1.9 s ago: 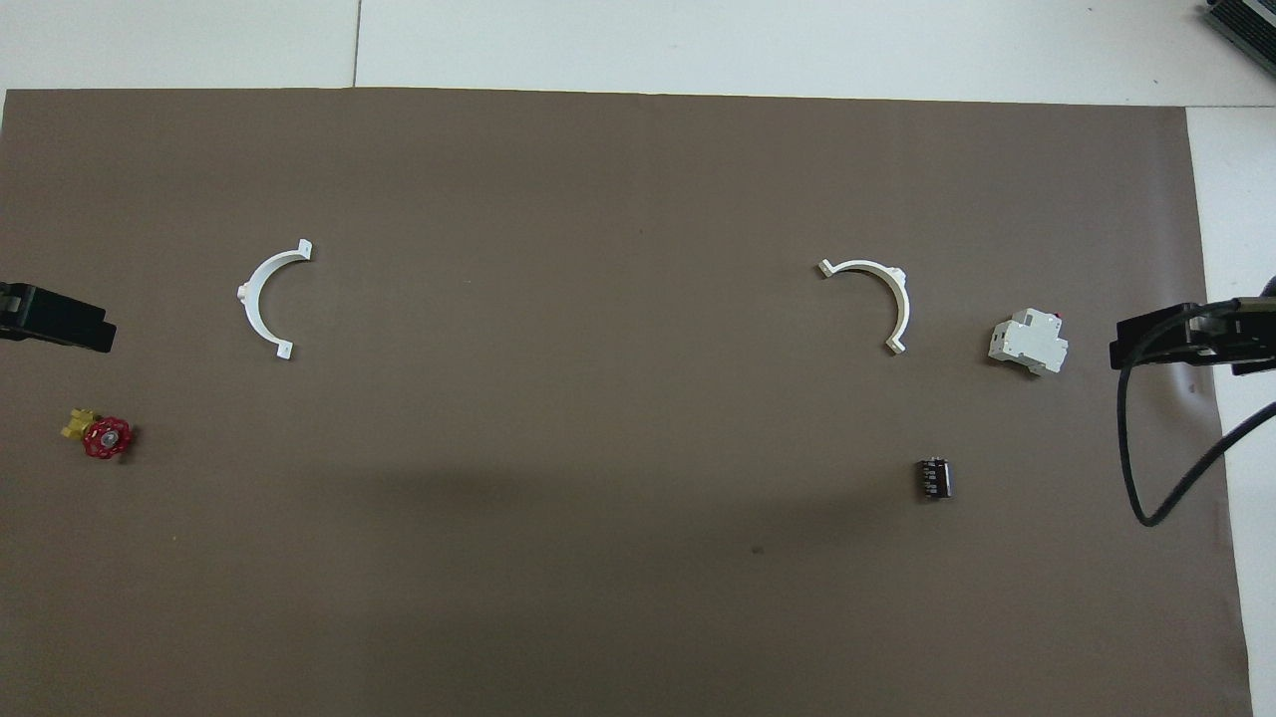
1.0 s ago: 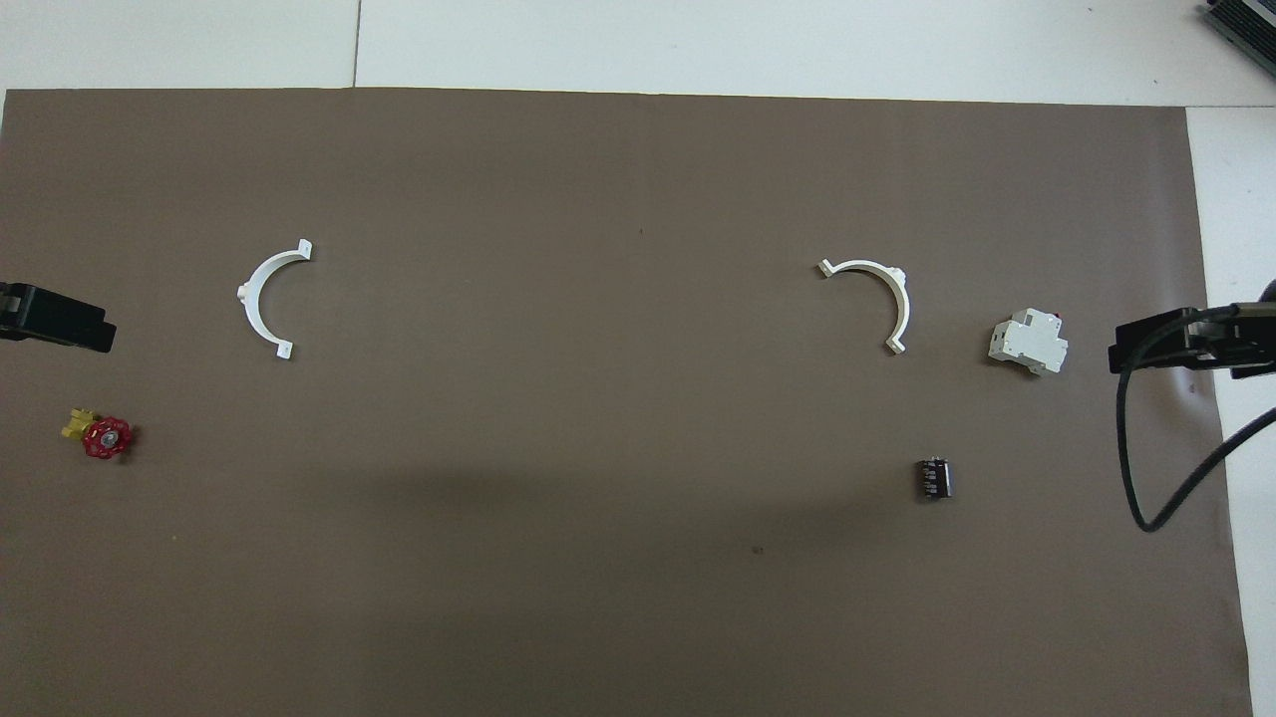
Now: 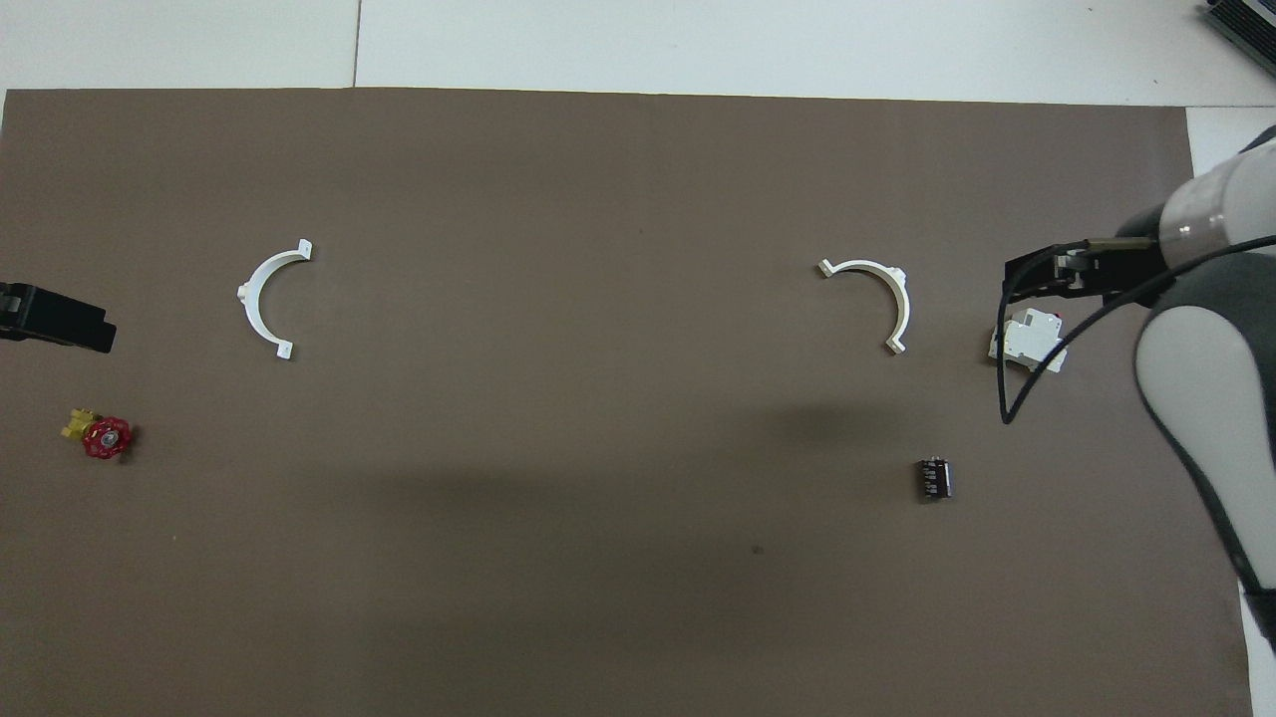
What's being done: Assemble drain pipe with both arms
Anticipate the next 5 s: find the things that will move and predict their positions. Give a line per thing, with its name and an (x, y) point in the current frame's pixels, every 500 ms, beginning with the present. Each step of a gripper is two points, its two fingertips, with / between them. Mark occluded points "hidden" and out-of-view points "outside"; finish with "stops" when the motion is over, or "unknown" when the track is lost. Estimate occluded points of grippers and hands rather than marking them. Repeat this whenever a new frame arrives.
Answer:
white half-ring pipe clamp: (871, 301) (871, 301) (871, 301) (871, 301) (867, 298) (862, 295) (785, 294) (665, 340) (646, 361) (645, 369) (644, 374)
robot's left gripper: (97, 336)/outside (97, 336)/outside (97, 336)/outside (97, 336)/outside (97, 336)/outside (97, 336)/outside (97, 336)/outside (118, 336)/(4, 321) (164, 324)/(66, 314) (222, 293)/(138, 284) (248, 286)/(173, 279)
robot's right gripper: (1099, 295)/(1007, 290) (979, 260)/(905, 275) (919, 254)/(870, 295) (903, 250)/(864, 286) (896, 258)/(867, 286) (887, 268)/(877, 277) (805, 280)/(792, 284) (692, 327)/(678, 332) (673, 343)/(659, 347) (669, 351)/(655, 356) (676, 352)/(650, 360)

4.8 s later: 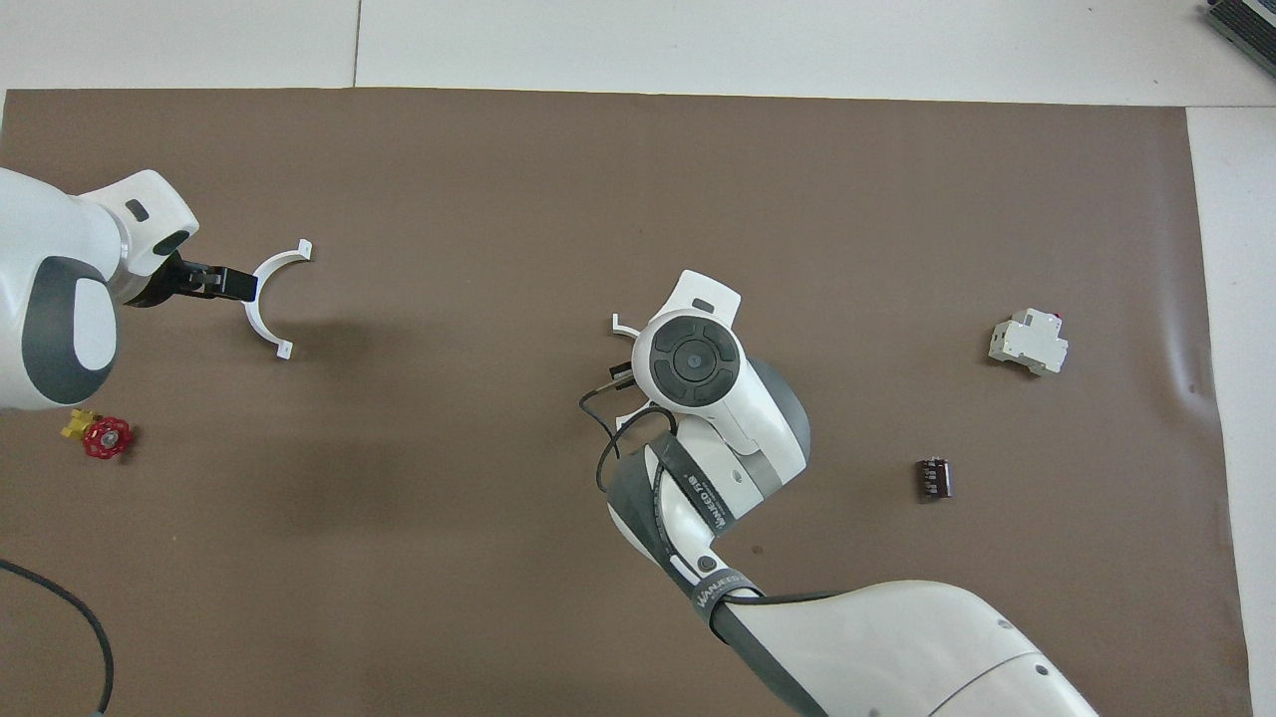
white half-ring pipe clamp: (271, 299) (271, 299) (271, 299) (297, 294) (350, 293) (464, 312) (545, 345) (573, 370) stops
robot's left gripper: (243, 289)/(166, 281) (268, 285)/(198, 280) (269, 288)/(210, 285) (254, 288)/(238, 287) (330, 285)/(315, 283) (454, 308)/(439, 308) (533, 344)/(518, 344) (560, 369)/(545, 368) stops
robot's right gripper: (670, 353)/(656, 358) (692, 330)/(631, 350) (841, 274)/(759, 282) (1043, 275)/(951, 261) (1234, 328)/(1124, 311) (1228, 346)/(1118, 333) stops

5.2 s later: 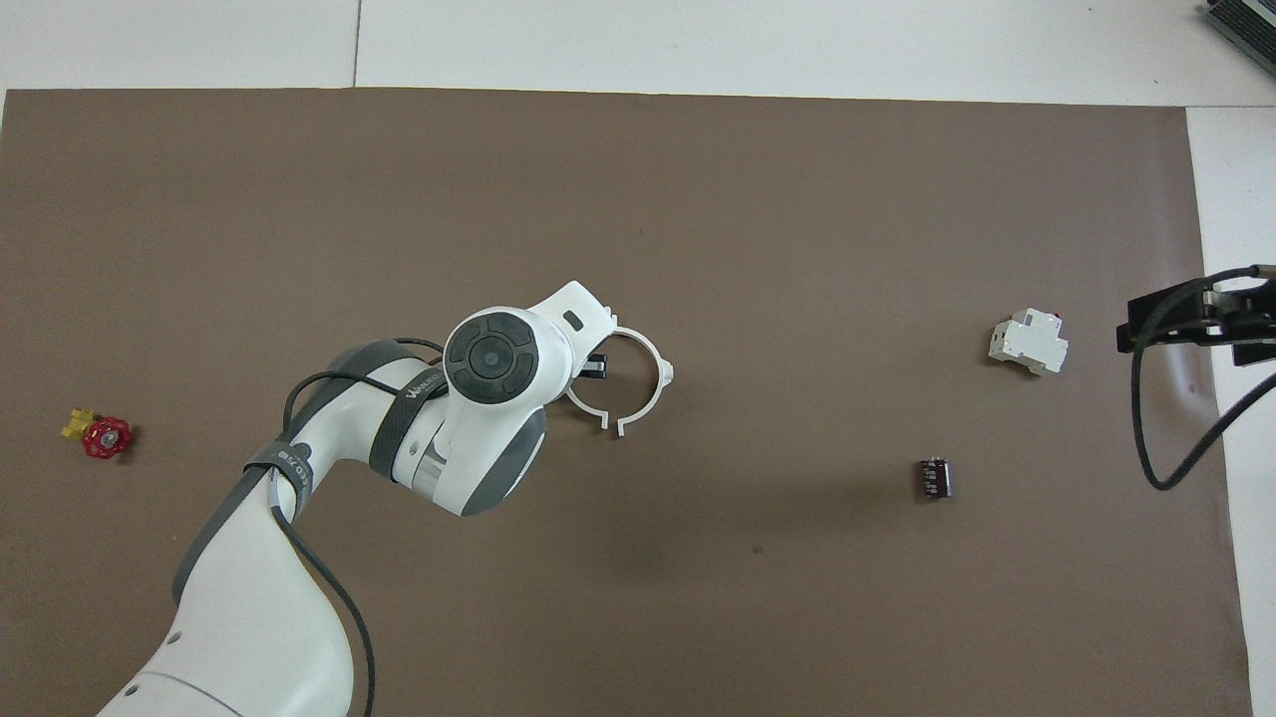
robot's left gripper: (566, 362)/(551, 361) (568, 366)/(553, 365) (572, 368)/(557, 368) (576, 372)/(561, 372) (590, 371)/(547, 372) (597, 364)/(528, 367) (481, 342)/(402, 342) (299, 332)/(212, 321) (126, 323)/(23, 318) (53, 306)/outside (72, 339)/outside

